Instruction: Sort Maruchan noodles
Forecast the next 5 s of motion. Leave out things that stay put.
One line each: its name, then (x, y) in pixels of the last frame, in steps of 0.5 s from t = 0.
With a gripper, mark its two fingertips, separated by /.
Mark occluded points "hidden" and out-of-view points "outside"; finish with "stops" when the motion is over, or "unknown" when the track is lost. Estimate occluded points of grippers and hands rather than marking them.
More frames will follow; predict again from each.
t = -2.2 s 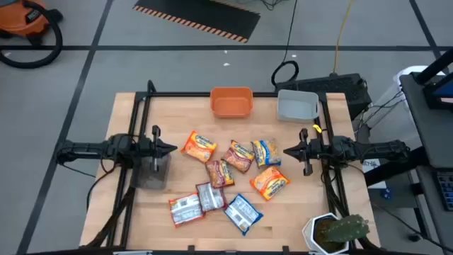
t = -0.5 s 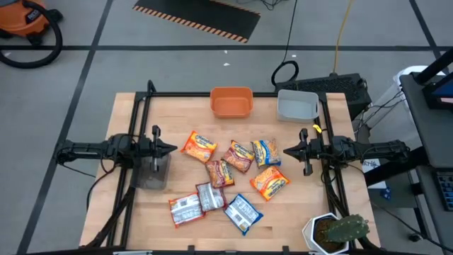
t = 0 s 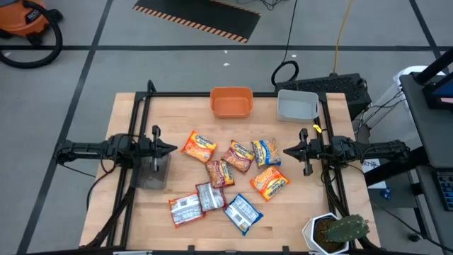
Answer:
robot's left gripper: (178, 148)/(178, 148) (178, 148)/(178, 149) (178, 148)/(178, 149) (178, 148)/(178, 149) (178, 148)/(178, 149) (177, 147)/(177, 148) (168, 134)/(168, 135) (164, 122)/(164, 122) (173, 128)/(173, 128) (182, 133)/(182, 134) (182, 137)/(182, 139)
robot's right gripper: (283, 153)/(283, 153) (283, 153)/(283, 153) (283, 153)/(283, 153) (283, 153)/(283, 153) (283, 153)/(283, 153) (283, 152)/(283, 152) (285, 149)/(285, 149) (284, 149)/(284, 149) (282, 150)/(282, 150) (280, 144)/(280, 144) (272, 143)/(272, 143)

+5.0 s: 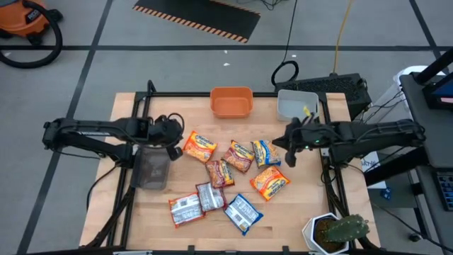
orange noodle packet: (199, 147) (199, 147) (199, 146) (200, 146) (202, 145) (204, 145) (207, 145) (214, 141) (222, 137) (223, 142) (226, 144)
robot's left gripper: (182, 137)/(182, 139) (181, 144)/(184, 153) (179, 144)/(184, 154) (182, 143)/(187, 152) (182, 144)/(186, 153) (186, 144)/(189, 150) (193, 144)/(193, 144) (208, 131)/(208, 131) (215, 126)/(215, 126) (217, 129)/(217, 129) (221, 132)/(221, 132)
robot's right gripper: (272, 143)/(272, 143) (268, 146)/(268, 146) (268, 145)/(269, 141) (267, 145)/(268, 140) (266, 145)/(267, 140) (266, 145)/(267, 140) (261, 145)/(262, 140) (251, 144)/(253, 138) (240, 148)/(243, 138) (231, 155)/(233, 144) (229, 153)/(231, 144)

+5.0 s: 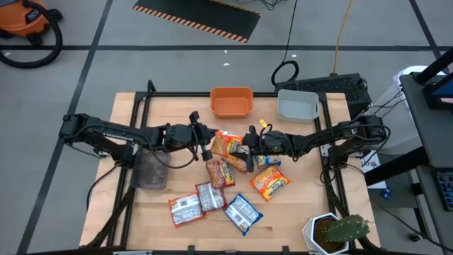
orange noodle packet: (226, 144) (229, 140) (232, 137) (249, 115) (273, 92) (284, 93) (290, 96) (291, 103) (292, 107) stops
robot's left gripper: (221, 132)/(221, 132) (220, 135)/(220, 135) (214, 138)/(217, 145) (203, 141)/(208, 150) (206, 147)/(210, 155) (207, 148)/(210, 156) (209, 145)/(213, 154) (211, 140)/(215, 149) stops
robot's right gripper: (229, 153)/(231, 144) (232, 149)/(233, 143) (238, 141)/(239, 136) (255, 121)/(257, 116) (278, 102)/(282, 98) (289, 105)/(293, 103) (292, 108)/(297, 105) (291, 111)/(298, 107) (292, 111)/(299, 107) (288, 113)/(291, 111) (298, 107)/(300, 106)

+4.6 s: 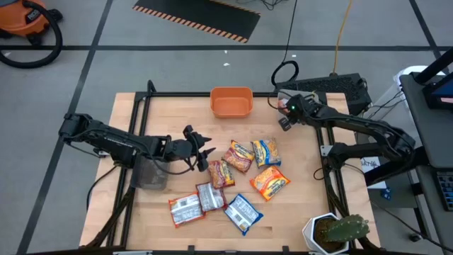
brown noodle packet: (219, 174) (220, 174) (220, 174) (222, 173) (224, 172) (223, 169) (217, 163) (212, 156) (202, 152) (184, 154) (166, 156)
robot's left gripper: (211, 139)/(215, 148) (212, 140)/(216, 149) (213, 147)/(216, 156) (205, 158)/(206, 167) (209, 162)/(208, 171) (214, 165)/(212, 172) (213, 160)/(213, 160) (211, 150)/(211, 150) (188, 151)/(188, 151) (164, 151)/(164, 151) (146, 151)/(146, 151)
robot's right gripper: (290, 112)/(292, 111) (295, 108)/(297, 107) (277, 109)/(279, 107) (265, 129)/(266, 127) (264, 138)/(265, 135) (264, 140)/(264, 137) (264, 139)/(264, 137) stops

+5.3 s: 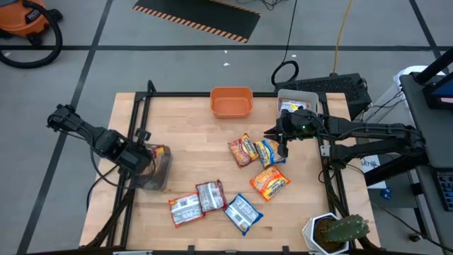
brown noodle packet: (155, 157) (153, 158) (156, 159) (157, 160) (156, 162) (155, 164) (154, 165) stops
robot's left gripper: (146, 153)/(146, 154) (148, 155)/(147, 156) (151, 149)/(149, 155) (152, 146)/(150, 153) (151, 141)/(149, 148) (152, 147)/(153, 153) (155, 153)/(155, 155) (157, 153)/(157, 155) (156, 155)/(156, 157) (176, 142)/(177, 143) (195, 142)/(196, 143)
robot's right gripper: (264, 136)/(265, 133) (263, 137)/(263, 135) (263, 137)/(263, 135) (263, 137)/(263, 135) (263, 137)/(263, 135) (263, 137)/(263, 134) (263, 137)/(263, 134) (263, 137)/(263, 134) (263, 137)/(263, 135) (262, 137)/(263, 135) (269, 146)/(269, 144)

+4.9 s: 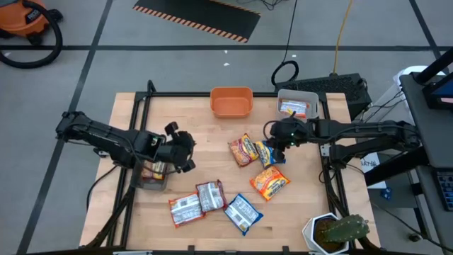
blue noodle packet: (270, 152) (270, 152) (270, 152) (270, 152) (270, 152) (267, 149) (264, 145) (256, 136) (250, 122) (243, 108) (232, 96)
robot's left gripper: (195, 141)/(196, 143) (198, 146)/(198, 148) (200, 148)/(201, 150) (199, 148)/(200, 150) (198, 145)/(198, 147) (198, 144)/(198, 146) (198, 144)/(198, 146) (199, 145)/(199, 146) (199, 148)/(199, 150) stops
robot's right gripper: (266, 144)/(266, 142) (276, 151)/(277, 149) (282, 159)/(285, 153) (283, 164)/(287, 156) (281, 164)/(285, 156) (281, 157)/(283, 153) (276, 149)/(276, 149) (266, 136)/(266, 136) (257, 120)/(257, 120) (255, 99)/(255, 99) (239, 87)/(239, 87)

